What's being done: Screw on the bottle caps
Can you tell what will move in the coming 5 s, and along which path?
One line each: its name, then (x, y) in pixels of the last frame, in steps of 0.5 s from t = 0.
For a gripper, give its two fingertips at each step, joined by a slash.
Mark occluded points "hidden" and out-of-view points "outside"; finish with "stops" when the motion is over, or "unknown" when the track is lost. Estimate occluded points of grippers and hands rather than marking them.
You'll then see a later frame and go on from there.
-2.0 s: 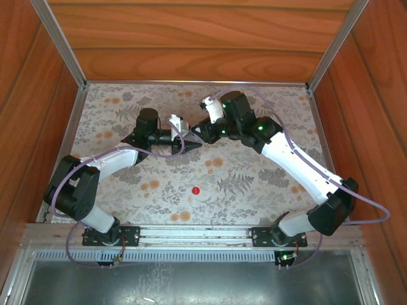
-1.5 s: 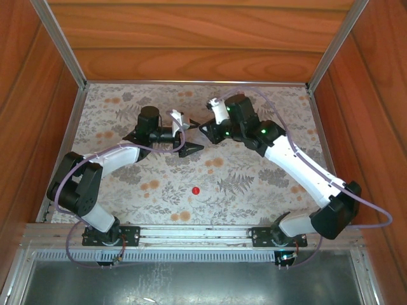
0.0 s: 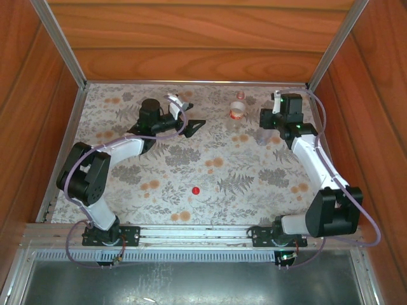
clear bottle with red label: (236, 114) (236, 114) (236, 114) (234, 116) (210, 125) (205, 131) (207, 131) (207, 130) (207, 129) stops
robot's left gripper: (194, 106)/(205, 122) (194, 108)/(205, 123) (194, 111)/(204, 127) (194, 112)/(204, 128) (186, 113)/(198, 129) (183, 116)/(194, 131) (186, 118)/(196, 135) (193, 119)/(201, 137) (202, 120)/(208, 138) (208, 122)/(212, 137) (210, 124)/(212, 138)
robot's right gripper: (261, 114)/(277, 114) (239, 95)/(255, 91) (231, 94)/(243, 91) (232, 97)/(238, 95) (202, 110)/(207, 107) (198, 114)/(204, 110) (195, 115)/(206, 108) (200, 101)/(216, 93) (208, 108)/(225, 102) (210, 110)/(227, 104) (214, 112)/(231, 107)

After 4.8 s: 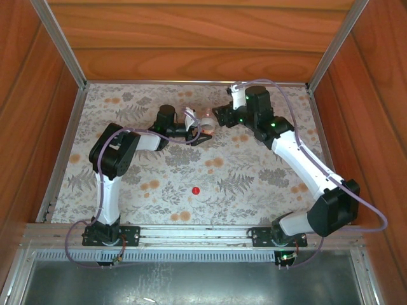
clear bottle with red label: (208, 128) (207, 126) (207, 125) (205, 129) (200, 131) (194, 132) (194, 132) (194, 132) (193, 132) (190, 132) (187, 136)
robot's left gripper: (209, 124)/(212, 137) (212, 122)/(214, 136) (213, 124)/(215, 135) (211, 128)/(212, 139) (205, 128)/(207, 140) (199, 129)/(201, 141) (199, 129)/(201, 140) (199, 129)/(201, 140) (199, 129)/(201, 140) (195, 128)/(197, 139) (193, 135)/(195, 146)
robot's right gripper: (213, 110)/(229, 104) (215, 112)/(232, 107) (218, 119)/(240, 114) (213, 146)/(231, 137) (197, 188)/(208, 173) (193, 192)/(200, 179) (195, 196)/(199, 183) (195, 195)/(198, 185) (195, 193)/(197, 186) (204, 185)/(208, 180) (219, 164)/(225, 161)

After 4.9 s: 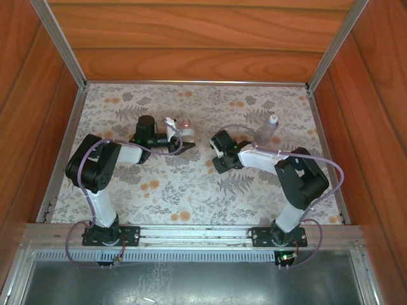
robot's right gripper: (219, 166)/(225, 163) (216, 163)/(228, 159) (218, 162)/(226, 160) (218, 159)/(226, 157) (218, 162)/(226, 160) (219, 162)/(225, 160) (219, 159)/(226, 157) (215, 145)/(222, 142) (209, 130)/(216, 127) (195, 121)/(202, 117) (189, 123)/(195, 119)

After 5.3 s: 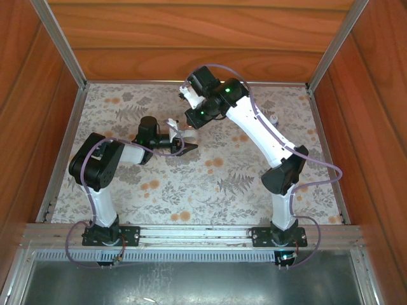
robot's right gripper: (189, 124)/(195, 120) (188, 124)/(194, 120) (187, 123)/(192, 119) (188, 124)/(193, 120) (187, 125)/(194, 120) (187, 124)/(193, 120) (187, 126)/(194, 121) (185, 127)/(195, 121) (185, 128)/(196, 121) (184, 130)/(198, 121) (187, 126)/(202, 116)

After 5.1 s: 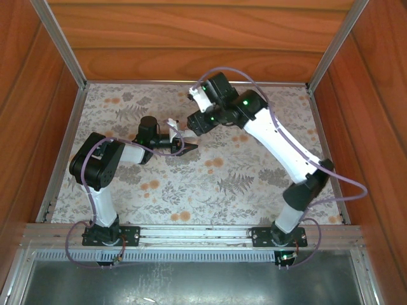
robot's right gripper: (189, 126)/(204, 116) (191, 128)/(200, 121) (191, 128)/(198, 122) (189, 130)/(197, 123) (188, 129)/(196, 122) (188, 126)/(195, 120) (189, 126)/(194, 121) (190, 121)/(195, 117) (189, 124)/(195, 121) stops

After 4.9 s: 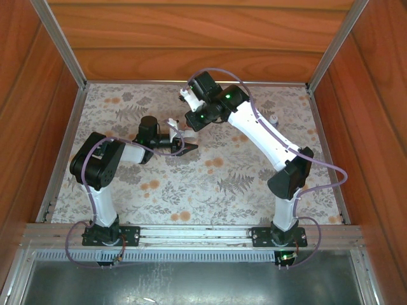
robot's right gripper: (188, 125)/(194, 121) (188, 126)/(195, 121) (189, 125)/(195, 121) (188, 124)/(194, 120) (189, 126)/(195, 123) (188, 125)/(195, 122) (188, 125)/(195, 122) (187, 127)/(195, 123) (186, 130)/(200, 123) (190, 116)/(200, 112) (190, 120)/(197, 117)

